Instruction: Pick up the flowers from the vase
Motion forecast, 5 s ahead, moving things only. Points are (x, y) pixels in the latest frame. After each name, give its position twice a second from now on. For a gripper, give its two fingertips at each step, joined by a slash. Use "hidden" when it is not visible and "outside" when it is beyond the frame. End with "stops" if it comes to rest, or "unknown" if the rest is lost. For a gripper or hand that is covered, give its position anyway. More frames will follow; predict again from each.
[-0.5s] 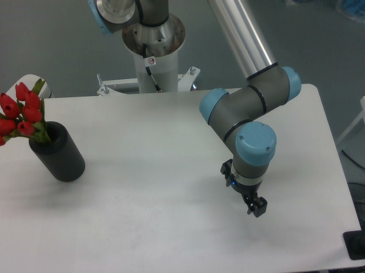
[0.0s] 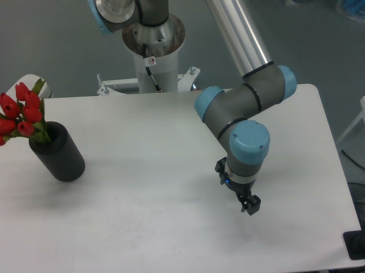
red tulip bouquet: (30, 123) (30, 123) (30, 123) (30, 123) (30, 123) (30, 123) (30, 124) (31, 125) (31, 121) (34, 114) (43, 110)
gripper: (242, 208)/(223, 183) (211, 202)/(194, 176) (171, 182)/(154, 155) (120, 158)/(103, 130) (69, 144)/(59, 114) (47, 148)/(41, 117) (30, 146)/(27, 120) (34, 140)/(33, 134) (25, 133)/(23, 127) (26, 124)/(23, 116) (34, 124)/(29, 115)

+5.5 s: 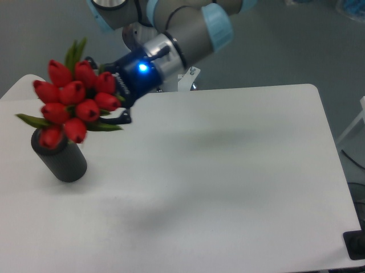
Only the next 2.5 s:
red tulip bouquet: (82, 104) (125, 134) (170, 163) (215, 192) (236, 196) (244, 200)
gripper: (67, 121)/(61, 112) (113, 158)/(107, 150) (179, 191)/(175, 187) (217, 202)/(212, 199) (239, 193)/(235, 190) (247, 200)/(244, 197)

